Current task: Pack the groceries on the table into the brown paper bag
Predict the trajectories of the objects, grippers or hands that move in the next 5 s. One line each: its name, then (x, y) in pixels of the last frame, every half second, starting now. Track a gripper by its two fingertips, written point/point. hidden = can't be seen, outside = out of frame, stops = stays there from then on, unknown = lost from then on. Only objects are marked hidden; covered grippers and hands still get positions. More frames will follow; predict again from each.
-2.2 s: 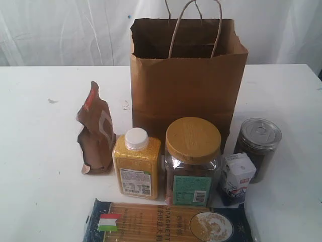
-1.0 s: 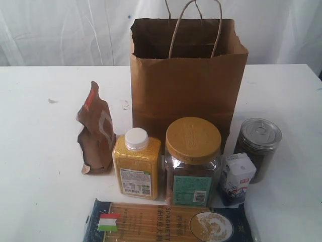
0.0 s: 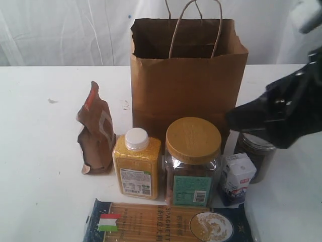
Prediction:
clear jar with gold lid: (193, 162) (193, 162) (193, 162) (193, 162) (193, 163) (203, 161) (217, 156) (242, 101) (256, 45) (256, 0) (214, 0)
spaghetti packet: (170, 225) (170, 225) (170, 225) (170, 225) (170, 225) (169, 228) (168, 232) stops
robot's right gripper: (229, 120)/(265, 94) (175, 152)/(204, 123) (173, 153)/(203, 117) (174, 163)/(202, 128) (175, 164)/(201, 132) (186, 166)/(215, 132) (200, 151)/(235, 116) (259, 96)/(309, 58) outside outside outside

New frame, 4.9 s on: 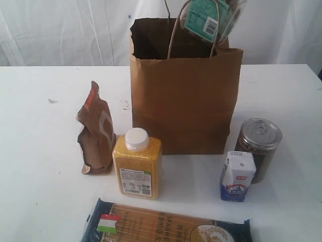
clear jar with gold lid: (215, 0) (211, 1) (209, 13) (210, 22) (221, 16) (205, 33) (199, 50) (194, 68) (193, 82) (192, 89) (192, 89)
robot's right gripper: outside outside outside outside outside (187, 5)/(235, 3) (181, 29)/(226, 24) (170, 49)/(210, 34) (170, 66)/(206, 48) (169, 74)/(205, 56) (168, 74)/(203, 56)

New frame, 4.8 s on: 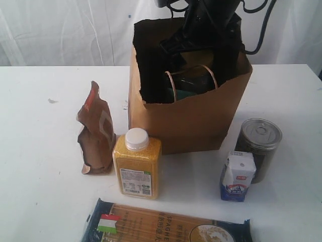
clear jar with gold lid: (192, 89) (192, 89) (192, 92) (193, 105) hidden hidden hidden hidden hidden hidden hidden
robot's right gripper: (168, 74)/(204, 56) (168, 75)/(202, 56) (167, 77)/(201, 59) (167, 75)/(205, 56) (169, 51)/(212, 33) (166, 32)/(213, 15) (165, 11)/outside outside (278, 113)/outside (258, 141)/(313, 122) (239, 137)/(296, 124)

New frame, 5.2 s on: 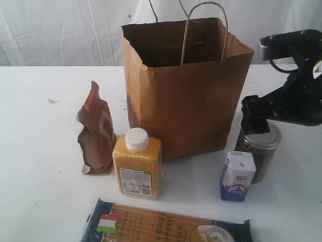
dark can with silver pull-tab lid: (257, 150) (257, 150) (257, 150) (258, 150) (246, 110) (231, 59) (215, 9) (212, 19) (218, 4) (204, 19) (196, 40)
robot's right gripper: (243, 130)/(300, 121) (230, 137)/(280, 129) (225, 145)/(271, 137) (234, 146)/(269, 139) (253, 118)/(293, 110) outside outside (192, 11)/outside outside (188, 3)/outside (171, 35)/(206, 25)

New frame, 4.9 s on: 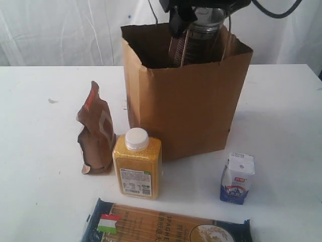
dark can with silver pull-tab lid: (196, 39) (196, 45) (196, 52) (195, 58) (203, 53) (202, 54) (194, 56) (182, 58) (171, 61) (167, 64) (168, 66)
robot's right gripper: (173, 32)/(208, 22) (169, 49)/(201, 39) (169, 56)/(201, 44) (172, 55)/(203, 43) (180, 49)/(212, 35) (182, 50)/(214, 35) (162, 47)/(194, 35) (151, 58)/(182, 47) (143, 57)/(173, 47) (136, 62)/(167, 53) (140, 65)/(170, 55)

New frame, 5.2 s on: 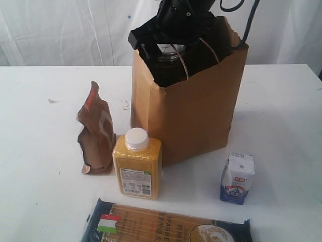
brown paper bag with handles: (186, 90) (183, 90) (180, 90) stops
robot's right gripper: (140, 65)/(171, 55) (139, 60)/(172, 50) (141, 46)/(176, 35) (153, 10)/(186, 1) (191, 7)/(208, 3) (291, 102)/(291, 102) (297, 217)/(297, 217) (310, 161)/(310, 161) (307, 184)/(307, 184) (321, 186)/(321, 186) (317, 191)/(317, 191)

